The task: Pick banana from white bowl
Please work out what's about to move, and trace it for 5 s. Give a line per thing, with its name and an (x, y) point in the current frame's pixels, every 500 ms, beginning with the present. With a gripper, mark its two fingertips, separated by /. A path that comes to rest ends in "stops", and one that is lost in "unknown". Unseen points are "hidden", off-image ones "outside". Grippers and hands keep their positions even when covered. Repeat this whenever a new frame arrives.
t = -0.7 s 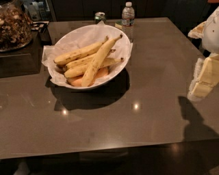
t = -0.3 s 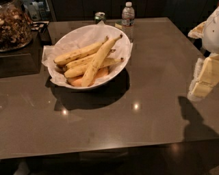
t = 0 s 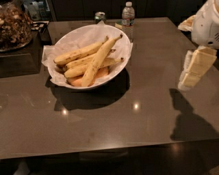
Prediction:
robot gripper: (183, 88)/(179, 27) (164, 73)/(156, 21) (156, 67)/(146, 19) (149, 66)/(137, 20) (138, 61)/(125, 17) (129, 55)/(114, 12) (123, 54)/(109, 12) (118, 57)/(106, 16) (113, 64)/(104, 25) (108, 66)/(102, 32) (104, 62)/(100, 39)

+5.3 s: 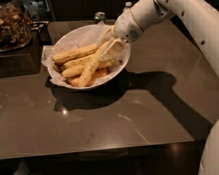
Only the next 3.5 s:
spotted yellow banana: (95, 61) (96, 60) (97, 59) (99, 59) (102, 61) (106, 65) (110, 65) (113, 64)
robot gripper: (102, 59)/(98, 44) (103, 57)/(100, 43) (104, 54)/(101, 41) (106, 54)/(104, 40) (112, 56)/(109, 40) (116, 60)/(117, 43) (120, 59)/(124, 40) (123, 57)/(128, 36)

